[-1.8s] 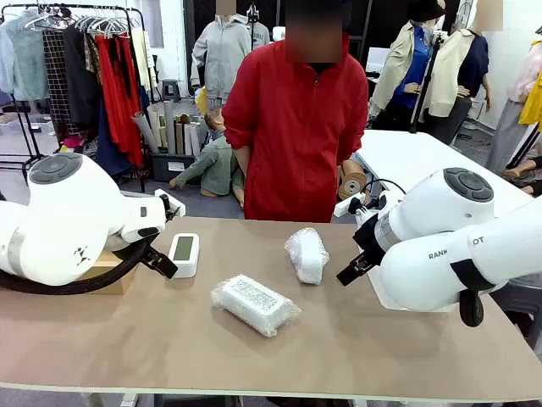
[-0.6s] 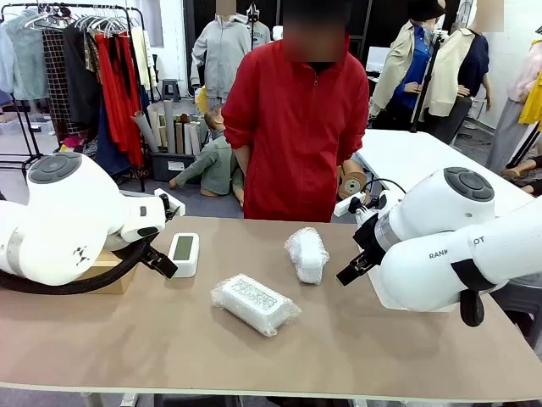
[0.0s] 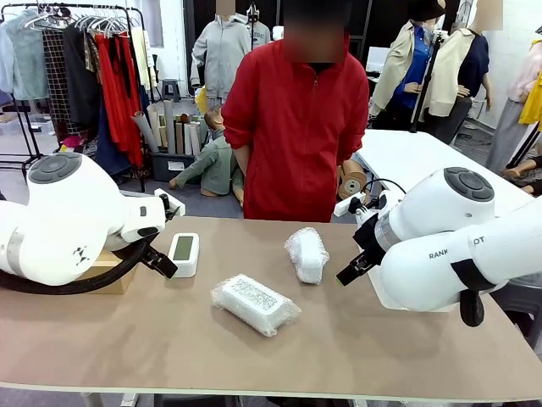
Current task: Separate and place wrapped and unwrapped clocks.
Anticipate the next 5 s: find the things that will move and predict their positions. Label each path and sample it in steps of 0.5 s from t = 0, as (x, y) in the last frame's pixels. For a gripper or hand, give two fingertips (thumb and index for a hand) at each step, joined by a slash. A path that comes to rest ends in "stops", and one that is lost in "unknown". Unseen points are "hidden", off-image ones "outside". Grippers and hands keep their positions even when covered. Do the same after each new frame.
robot's left gripper: (171, 277)/(143, 258) (172, 279)/(144, 261) (174, 272)/(148, 254) (160, 261)/(143, 240) (154, 250)/(140, 227) (156, 255)/(143, 231) (147, 245)/(145, 220) (134, 223)/(137, 197) (125, 203)/(131, 182) (133, 186)/(138, 167) (134, 182)/(143, 164)
robot's right gripper: (367, 262)/(341, 281) (366, 262)/(341, 281) (358, 265)/(333, 284) (349, 251)/(330, 272) (355, 243)/(339, 264) (352, 242)/(337, 264) (346, 210)/(344, 236) (363, 188)/(367, 211) (370, 176)/(374, 198) (375, 173)/(380, 195) (385, 164)/(392, 184)

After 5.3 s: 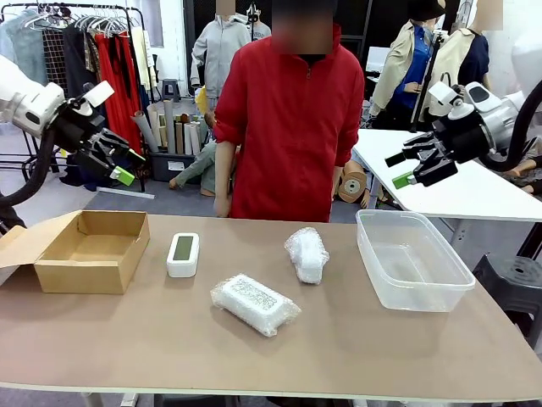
hand on the left: (227, 215)/(223, 218) (231, 215)/(227, 218) (235, 215)/(230, 218) (238, 214)/(233, 217) (240, 213)/(236, 217) (239, 213)/(235, 216) (232, 214)/(228, 217) (225, 214)/(220, 218) (219, 215)/(215, 218) (217, 215)/(212, 218) (215, 215)/(210, 218)
hand on the right: outside outside (336, 219)/(343, 223) (326, 208)/(331, 219) (315, 198)/(320, 215) (308, 191)/(312, 213) (306, 191)/(311, 212) (304, 190)/(310, 211) (303, 191)/(309, 212) stops

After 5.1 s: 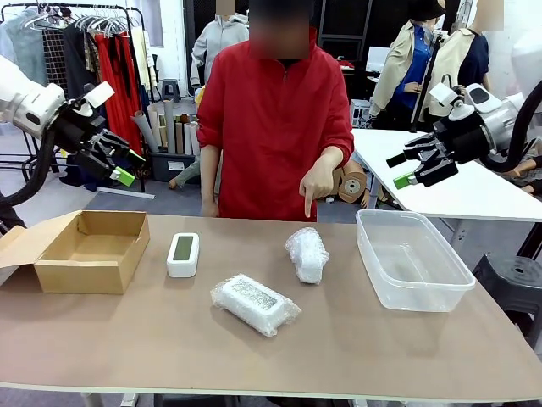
robot's left gripper: (132, 182)/(143, 164) (148, 174)/(156, 159) (193, 178)/(191, 162) (208, 193)/(206, 175) (206, 190)/(204, 172) (238, 199)/(226, 183) (264, 206)/(242, 192) (286, 208)/(258, 198) (295, 211)/(267, 202) (294, 214)/(266, 205) (306, 217)/(274, 212)

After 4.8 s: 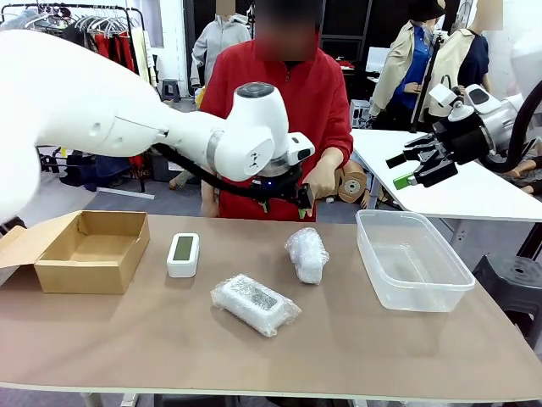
bubble-wrapped white clock: (307, 255) (307, 255) (307, 255) (308, 256) (309, 257) (310, 257) (312, 255) (314, 235) (300, 203) (290, 171) (283, 150)
robot's left gripper: (301, 215)/(270, 209) (316, 227)/(283, 226) (327, 238)/(295, 236) (327, 250)/(295, 249) (327, 254)/(296, 253) (323, 256)/(300, 255) (322, 254)/(304, 253) (326, 235)/(308, 234) (313, 203)/(293, 202) (304, 173)/(283, 171) (296, 145)/(275, 141)

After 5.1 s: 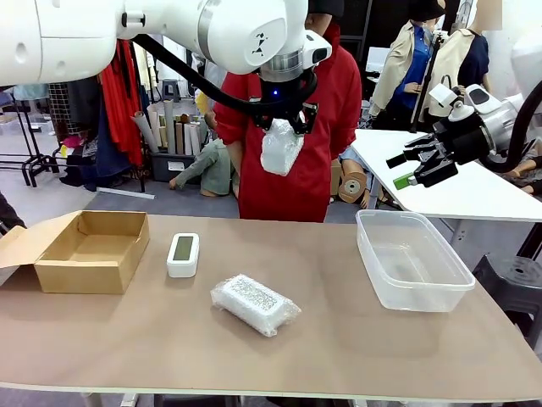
bubble-wrapped white clock: (281, 146) (281, 148) (281, 148) (281, 148) (281, 148) (277, 147) (239, 141) (147, 140) (96, 149) (89, 153) (89, 159)
robot's left gripper: (296, 144)/(274, 140) (295, 146)/(274, 142) (295, 146)/(274, 142) (295, 146)/(274, 142) (295, 146)/(274, 142) (295, 147)/(274, 143) (254, 136)/(232, 131) (157, 141)/(133, 132) (113, 149)/(89, 137) (110, 152)/(86, 140) (107, 157)/(83, 145)

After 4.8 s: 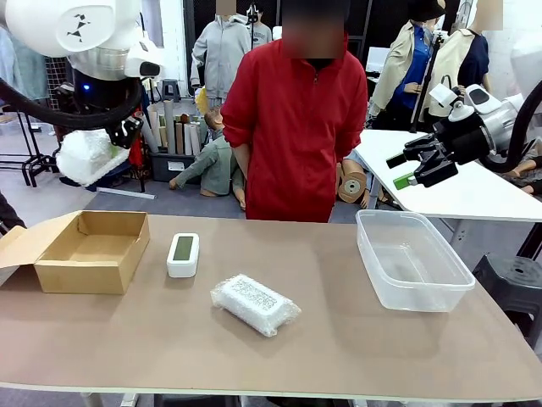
bubble-wrapped white clock: (91, 155) (84, 164) (77, 174) (75, 187) (76, 200) (76, 213) (79, 215) (79, 222) (77, 231) (76, 239) (75, 243)
robot's left gripper: (112, 154)/(87, 142) (100, 162)/(75, 152) (94, 175)/(70, 169) (86, 186)/(62, 182) (87, 200)/(64, 198) (88, 212)/(66, 209) (90, 214)/(67, 211) (92, 221)/(70, 217) (90, 231)/(69, 227) (89, 240)/(69, 236) (87, 245)/(66, 241)

